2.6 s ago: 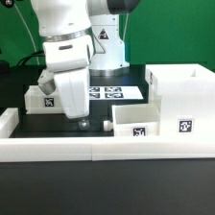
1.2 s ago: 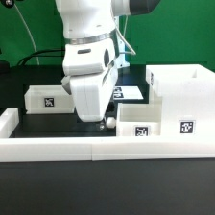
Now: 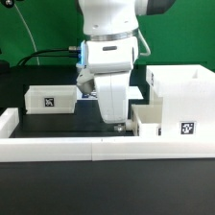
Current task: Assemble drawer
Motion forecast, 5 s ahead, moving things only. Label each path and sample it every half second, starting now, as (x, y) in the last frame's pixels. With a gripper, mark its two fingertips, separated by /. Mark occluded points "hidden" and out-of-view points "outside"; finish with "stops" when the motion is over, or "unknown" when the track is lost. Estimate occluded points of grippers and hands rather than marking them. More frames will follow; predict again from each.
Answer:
white drawer with knob: (157, 124) (156, 123) (155, 123) (155, 123) (158, 123) (166, 123) (171, 123) stops
gripper: (118, 131)/(119, 115) (122, 131)/(123, 115) (116, 131)/(118, 116) (108, 131)/(112, 116) (118, 128)/(121, 113) (129, 127)/(127, 111) (134, 128)/(134, 112) (102, 121)/(108, 108) (75, 100)/(86, 91) (73, 100)/(86, 91) (60, 95)/(86, 89)

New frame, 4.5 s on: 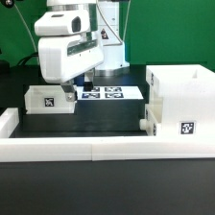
white drawer with knob: (50, 99) (50, 99) (50, 99) (50, 99) (50, 99) (50, 99) (50, 99) (51, 99) (52, 99) (58, 97) (66, 90)
gripper: (73, 100)/(86, 91) (60, 95)/(86, 89) (51, 88)/(81, 85) (51, 87)/(81, 85) (57, 89)/(86, 88) (61, 100)/(88, 98) (60, 101)/(88, 100) (71, 101)/(77, 101) (73, 101)/(75, 101) (75, 99)/(77, 99) (87, 88)/(89, 88)

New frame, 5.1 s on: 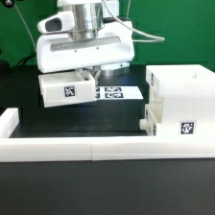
white drawer with knob: (68, 88) (76, 85) (82, 88) (91, 90) (98, 93) (101, 94) (105, 96) (109, 98) (114, 99) (119, 101) (121, 101)
gripper: (89, 87)/(91, 86) (101, 85)/(103, 85) (104, 86)/(106, 86) (104, 89)/(105, 88) (103, 90)/(104, 90) (102, 91)/(102, 91) (105, 93)/(106, 93) (104, 94)/(104, 93) (103, 95)/(103, 95) (109, 98)/(109, 97) (110, 97)/(110, 97)

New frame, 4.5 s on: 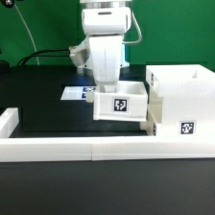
white drawer with knob: (119, 101) (121, 101) (123, 100) (125, 101) (129, 102) (132, 102) (133, 102) (133, 102) (131, 102) (131, 102) (134, 101)
gripper: (109, 98)/(109, 97) (110, 97)/(110, 97) (113, 97)/(113, 96) (113, 97)/(113, 96) (119, 97)/(119, 97) (119, 99)/(119, 98) (120, 99)/(120, 99) (120, 99)/(120, 99) (116, 99)/(116, 99) (119, 99)/(119, 99) (119, 99)/(119, 98)

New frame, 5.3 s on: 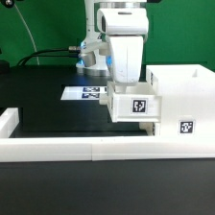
white drawer with knob: (134, 101) (134, 102) (133, 102) (134, 102) (138, 102) (141, 102) (146, 102) stops
gripper: (119, 99)/(119, 98) (119, 99)/(119, 99) (119, 100)/(118, 99) (120, 99)/(120, 98) (120, 98)/(120, 98) (122, 99)/(122, 98) (129, 99)/(129, 98) (131, 91)/(127, 85) (111, 76)/(107, 69) (83, 84)/(81, 76) (82, 104)/(82, 92)

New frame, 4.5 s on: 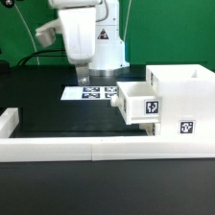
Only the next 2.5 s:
white drawer with knob: (146, 102) (147, 102) (147, 102) (158, 102) (172, 102) (174, 102)
gripper: (83, 84)/(81, 76) (82, 104)/(82, 92) (103, 106)/(100, 93) (118, 106)/(116, 93) (131, 105)/(130, 91) (131, 106)/(131, 92)

